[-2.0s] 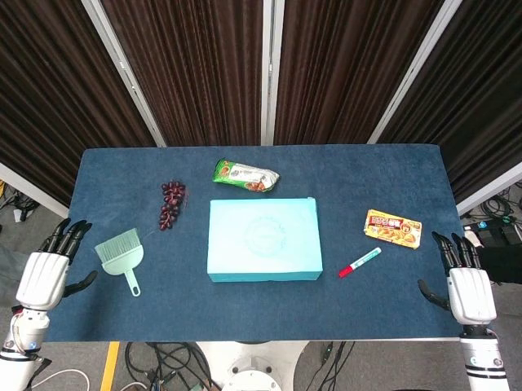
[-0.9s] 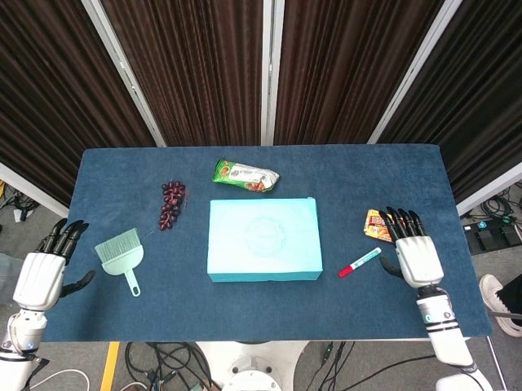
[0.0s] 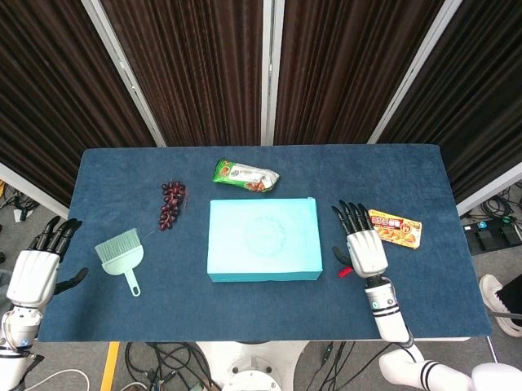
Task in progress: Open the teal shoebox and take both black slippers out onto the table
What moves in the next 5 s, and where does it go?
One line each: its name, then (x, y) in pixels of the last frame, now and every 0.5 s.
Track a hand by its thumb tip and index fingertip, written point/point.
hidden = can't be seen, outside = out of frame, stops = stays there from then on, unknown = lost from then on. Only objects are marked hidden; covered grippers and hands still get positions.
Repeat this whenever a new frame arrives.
teal shoebox: (264, 239) (263, 239) (255, 241) (255, 242) (254, 242) (254, 242) (253, 241) (250, 240) (252, 237) (250, 228) (265, 207)
right robot hand: (334, 247)/(332, 206) (321, 249)/(316, 209) (312, 263)/(303, 221) (323, 261)/(311, 223) (323, 252)/(311, 217) (318, 246)/(303, 213) (311, 246)/(294, 213) (309, 245)/(298, 220) (312, 242)/(305, 213) (317, 231)/(314, 201) (318, 211)/(330, 194)

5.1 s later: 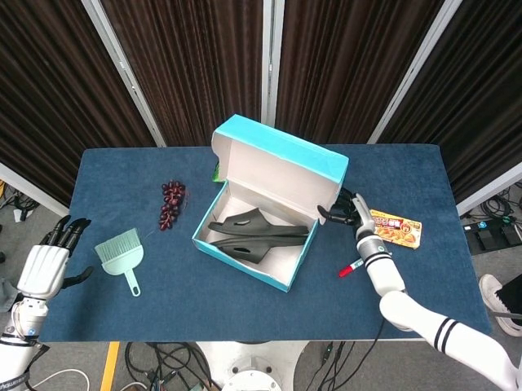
black slipper: (255, 225) (254, 224) (254, 222) (254, 222) (254, 222) (254, 222) (254, 222) (254, 222) (255, 221) (255, 221) (253, 210)
left robot hand: (91, 267)/(91, 220) (91, 267)/(90, 220) (91, 267)/(89, 220) (87, 266)/(83, 219) (81, 265)/(75, 217) (73, 263)/(64, 216) (69, 263)/(59, 215) (69, 262)/(59, 215) (69, 262)/(60, 215) stops
right robot hand: (318, 207)/(333, 192) (330, 201)/(358, 155) (316, 214)/(327, 168) (276, 228)/(273, 182) (245, 233)/(240, 191) (230, 233)/(228, 195) (228, 232)/(226, 196) (231, 231)/(227, 199) (236, 229)/(230, 201) (239, 225)/(234, 203) (239, 216)/(232, 191)

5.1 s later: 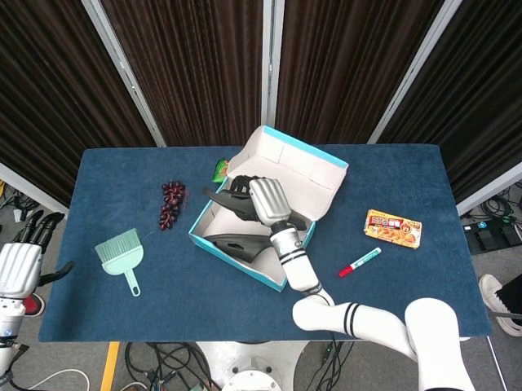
black slipper: (253, 208) (314, 200) (371, 222) (386, 234) (380, 239) (367, 252) (364, 255) stops
left robot hand: (73, 261)/(64, 214) (82, 262)/(76, 215) (87, 264)/(84, 217) (88, 266)/(85, 219) (88, 266)/(85, 219) (89, 266)/(85, 218) (88, 265)/(84, 218) (84, 264)/(79, 216) (80, 262)/(73, 215) (77, 262)/(69, 214) (76, 262)/(68, 215)
right robot hand: (239, 213)/(232, 187) (303, 207)/(295, 178) (356, 228)/(348, 200) (364, 238)/(359, 212) (357, 240)/(353, 217) (342, 255)/(340, 212) (322, 260)/(310, 206) (282, 253)/(268, 201) (266, 255)/(250, 205) (263, 257)/(249, 215) (264, 251)/(254, 225)

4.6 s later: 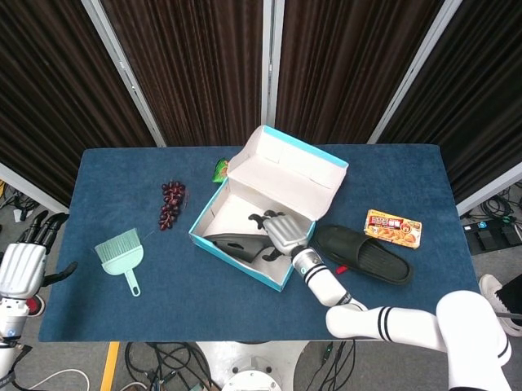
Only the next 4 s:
black slipper: (250, 246) (250, 246) (249, 235) (246, 215) (289, 201) (342, 210) (382, 218) (371, 218) (366, 217)
left robot hand: (77, 262)/(69, 214) (76, 262)/(68, 215) (76, 262)/(68, 215) (78, 261)/(71, 214) (82, 261)/(77, 214) (86, 263)/(82, 215) (89, 264)/(86, 216) stops
right robot hand: (263, 257)/(249, 218) (264, 249)/(255, 226) (266, 242)/(258, 218) (264, 226)/(256, 200) (309, 216)/(303, 190) (359, 224)/(357, 200) (397, 231)/(397, 209) (386, 236)/(385, 194) (371, 236)/(370, 187)

